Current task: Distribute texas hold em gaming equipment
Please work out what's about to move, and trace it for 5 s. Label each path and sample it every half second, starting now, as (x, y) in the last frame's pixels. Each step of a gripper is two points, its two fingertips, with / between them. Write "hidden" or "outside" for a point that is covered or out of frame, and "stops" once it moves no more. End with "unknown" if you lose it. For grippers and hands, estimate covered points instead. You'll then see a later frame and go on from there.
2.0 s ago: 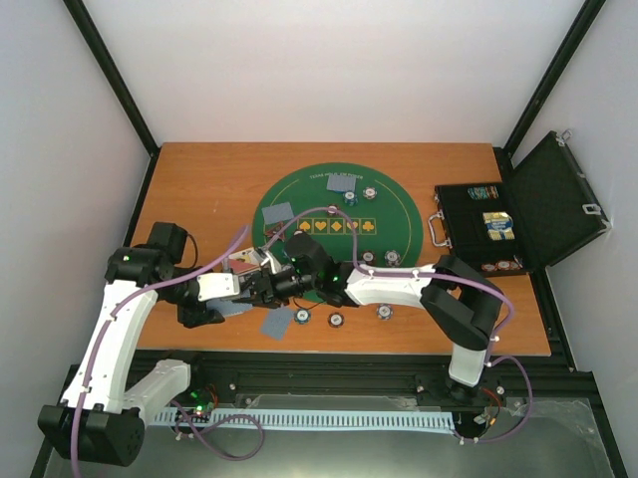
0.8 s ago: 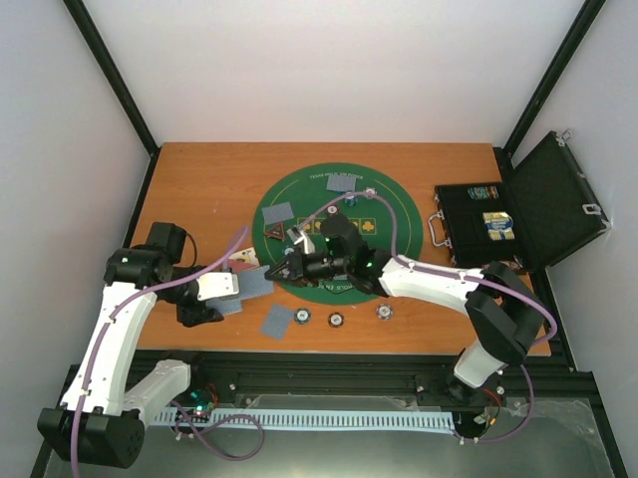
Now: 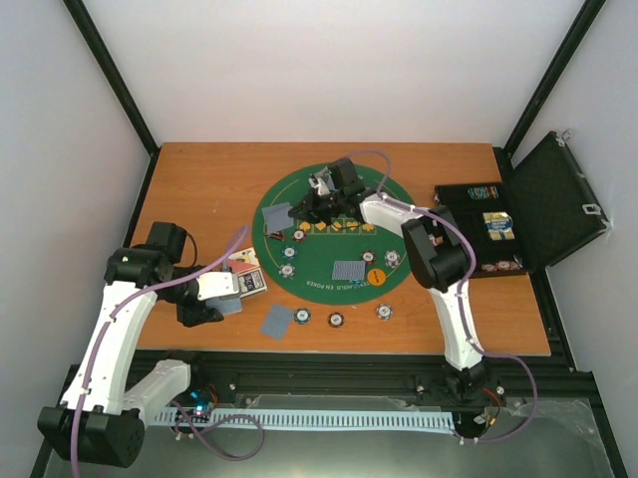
blue-backed playing card: (225, 303) (225, 303) (225, 303) (227, 300) (228, 299) (228, 299) (229, 299) (236, 297) (250, 286) (271, 261) (304, 223)
robot's right gripper: (289, 215)/(289, 215) (281, 205)/(281, 206) (285, 206)/(299, 213) (275, 245)/(293, 250) (246, 300)/(261, 303) (222, 299)/(236, 303) (217, 298)/(230, 305) (234, 292)/(243, 297) (245, 287)/(248, 288) (276, 252)/(277, 252) (332, 180)/(332, 180)

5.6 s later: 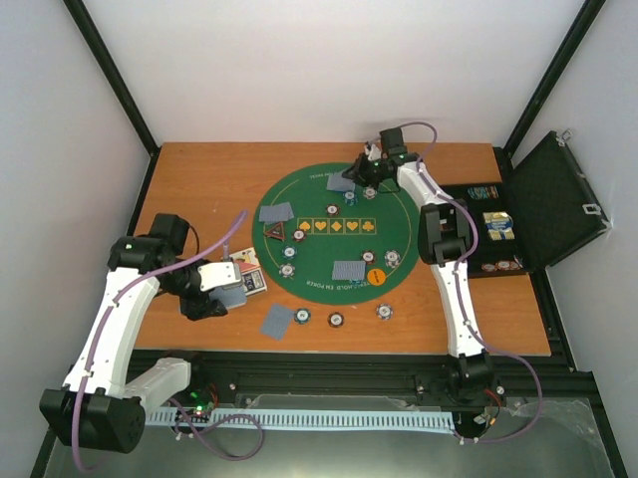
blue-backed playing card: (229, 296) (229, 295) (229, 294) (229, 294) (228, 296) (227, 298) (232, 298) (242, 296) (282, 278) (316, 273) (339, 272)
robot's right gripper: (343, 176)/(344, 178) (353, 173)/(366, 182) (324, 212)/(344, 219) (266, 287)/(282, 290) (232, 291)/(246, 296) (217, 297)/(231, 303) (230, 295)/(239, 299) (241, 294)/(245, 295) (277, 280)/(277, 280) (339, 264)/(339, 264) (348, 271)/(349, 271)

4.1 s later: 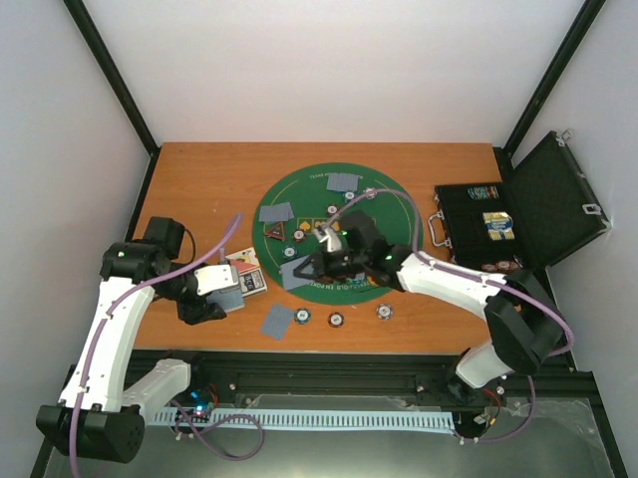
blue-backed playing card: (298, 273) (321, 272) (344, 272) (350, 273) (344, 275) hidden hidden hidden hidden (343, 275) (343, 275)
black six playing card: (227, 299) (227, 298) (227, 298) (227, 298) (228, 297) (228, 297) (228, 297) (232, 296) (239, 295) (255, 283) (289, 251)
robot's right gripper: (295, 273)/(295, 273) (341, 266)/(341, 267) (351, 270)/(352, 270) (359, 268)/(363, 270) (368, 264)/(378, 268) (286, 275)/(304, 280) (233, 293)/(249, 297) (214, 295)/(229, 301) (234, 291)/(244, 296) (250, 282)/(251, 283) (291, 239)/(291, 239)

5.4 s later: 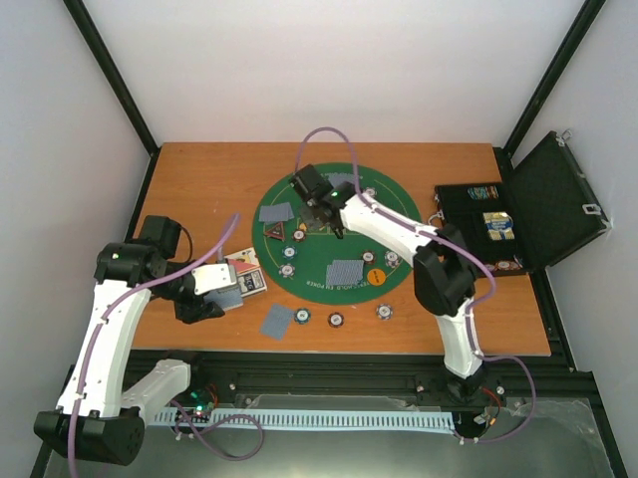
black six playing card: (311, 217) hidden hidden (319, 251) (318, 239) (318, 238) (318, 236) (317, 232) stops
robot's right gripper: (318, 213)/(319, 212) (315, 229)/(316, 228) (315, 253)/(327, 235) (326, 248)/(342, 238) (323, 263)/(338, 257) (323, 260)/(336, 254) (319, 250)/(332, 244) (318, 243)/(331, 237) (331, 256)/(345, 250) (337, 268)/(351, 263) (332, 255)/(350, 251)

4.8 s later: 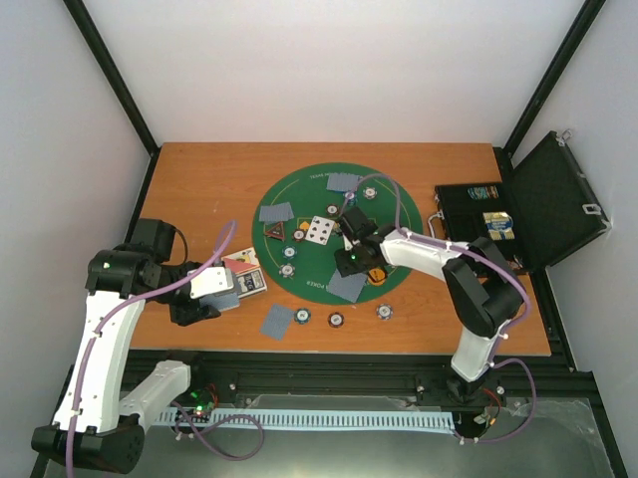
red court playing card: (222, 299) (223, 297) (224, 298) (224, 299) (224, 300) (224, 300) (230, 299) (243, 292) (275, 262) (308, 232) hidden
robot's right gripper: (339, 267)/(354, 263) (304, 251)/(327, 249) (265, 272)/(285, 276) (246, 285)/(263, 291) (228, 297)/(244, 302) (211, 302)/(226, 308) (224, 296)/(235, 301) (234, 292)/(240, 294) (261, 271)/(261, 271) (316, 211)/(316, 210) (331, 226)/(332, 225)

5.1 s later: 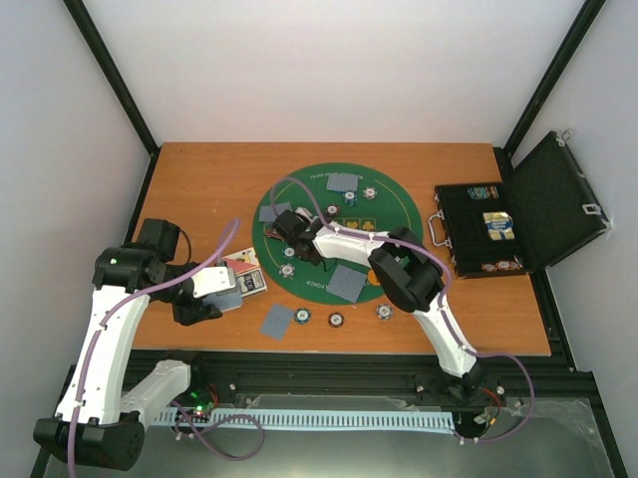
red court playing card: hidden (318, 258) (331, 237) (331, 237) (331, 237) (331, 237) (331, 237) hidden (331, 237) (331, 237) hidden
blue-backed playing card: (225, 299) (225, 299) (225, 299) (225, 299) (226, 299) (232, 297) (243, 290) (274, 256) (314, 210) hidden hidden
robot's right gripper: (329, 235)/(335, 227) (322, 255)/(338, 238) (304, 249)/(329, 248) (252, 283)/(269, 286) (215, 298)/(232, 302) (217, 298)/(230, 304) (236, 291)/(242, 292) (270, 261)/(270, 261) (336, 210)/(337, 210) (349, 221)/(352, 218) (340, 245)/(349, 234)

